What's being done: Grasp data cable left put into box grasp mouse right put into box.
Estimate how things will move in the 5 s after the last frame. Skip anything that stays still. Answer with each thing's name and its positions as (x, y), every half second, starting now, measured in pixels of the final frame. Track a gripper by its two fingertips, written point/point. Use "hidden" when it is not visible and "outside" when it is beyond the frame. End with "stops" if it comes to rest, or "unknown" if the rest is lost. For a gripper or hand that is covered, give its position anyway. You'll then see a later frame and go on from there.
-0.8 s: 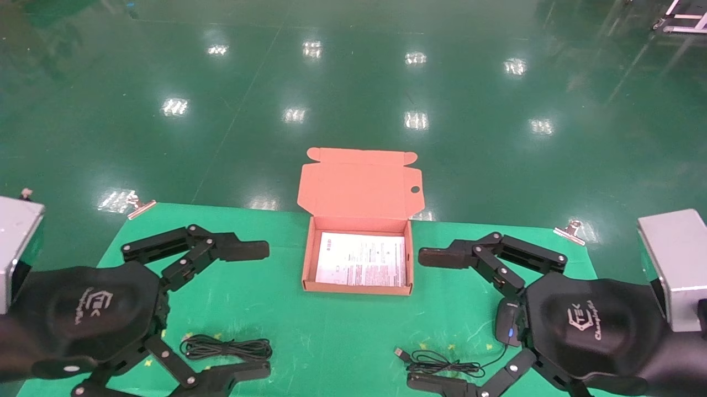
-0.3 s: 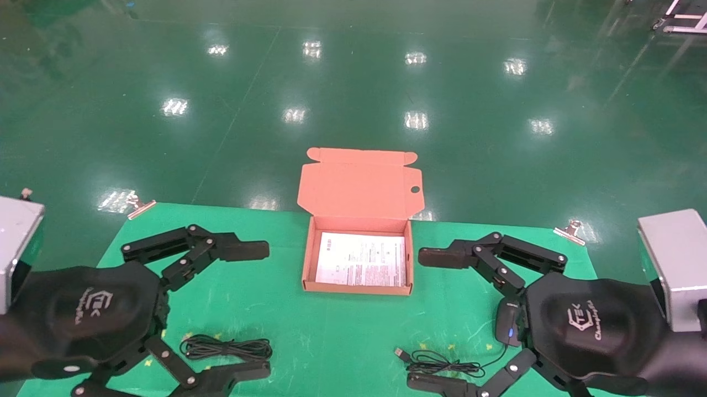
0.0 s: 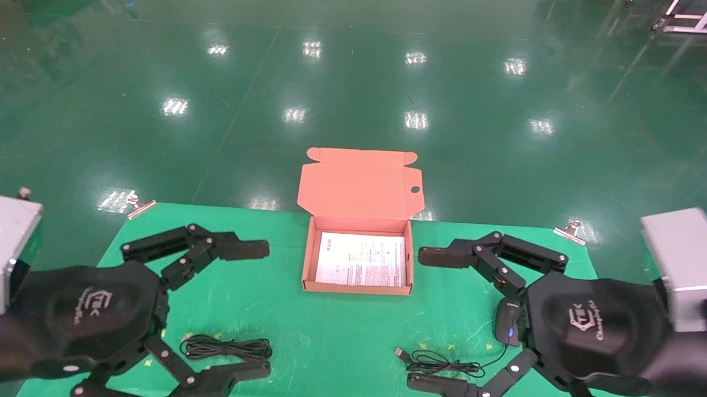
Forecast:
coiled black data cable: (225, 348) (225, 348) (225, 348) (225, 348) (225, 348) (225, 348) (225, 348) (227, 346) (232, 309) (238, 263) (243, 218)
black wired mouse: (509, 321) (509, 321) (509, 321) (509, 321) (509, 321) (509, 321) (509, 321) (509, 321) (500, 304) (487, 283) (475, 261)
robot's left gripper: (259, 358)/(260, 262) (260, 382)/(271, 304) (225, 373)/(246, 319) (224, 379)/(236, 331) (229, 371)/(232, 327) (221, 370)/(222, 328) (221, 368)/(223, 330) (225, 362)/(226, 337) (227, 354)/(227, 345) (227, 340)/(227, 336) (236, 248)/(236, 244)
robot's right gripper: (430, 373)/(431, 279) outside/(433, 355) outside/(489, 364) (506, 390)/(479, 343) (480, 382)/(465, 336) (468, 384)/(455, 339) (466, 382)/(455, 341) (464, 375)/(457, 349) (461, 366)/(458, 358) (463, 353)/(462, 350) (470, 238)/(470, 236)

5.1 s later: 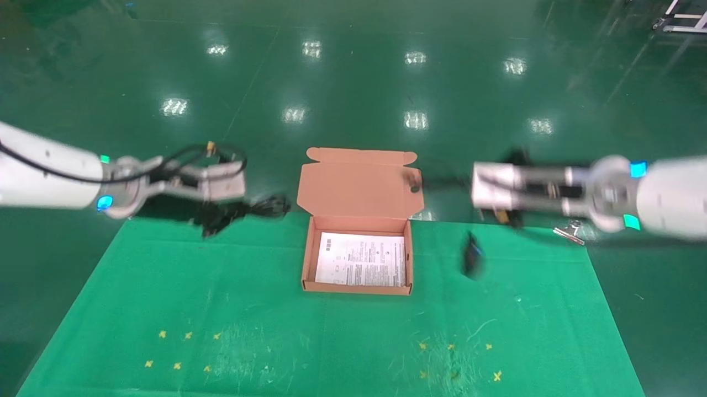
coiled black data cable: (244, 208) (250, 167) (256, 126) (235, 142) (214, 159) (212, 163) (288, 200) (331, 224) (355, 240) stops
black wired mouse: (473, 257) (428, 214) (383, 171) (361, 207) (338, 242) (337, 253) (341, 257) stops
robot's left gripper: (242, 225)/(241, 221) (265, 130)/(264, 125) (252, 135)/(252, 131) (210, 167)/(210, 163) (203, 171)/(203, 166) (209, 175)/(208, 170) (279, 207)/(279, 203) (347, 238)/(347, 234) (347, 241)/(348, 236) (345, 195)/(345, 181) (336, 195)/(330, 165)
robot's right gripper: (462, 205)/(462, 202) (396, 77)/(397, 74) (377, 84)/(377, 81) (352, 141)/(353, 138) (355, 194)/(355, 192) (363, 217)/(363, 215) (389, 204)/(391, 196) (444, 191)/(451, 165) (456, 198)/(468, 157) (446, 164)/(458, 117) (438, 159)/(451, 111)

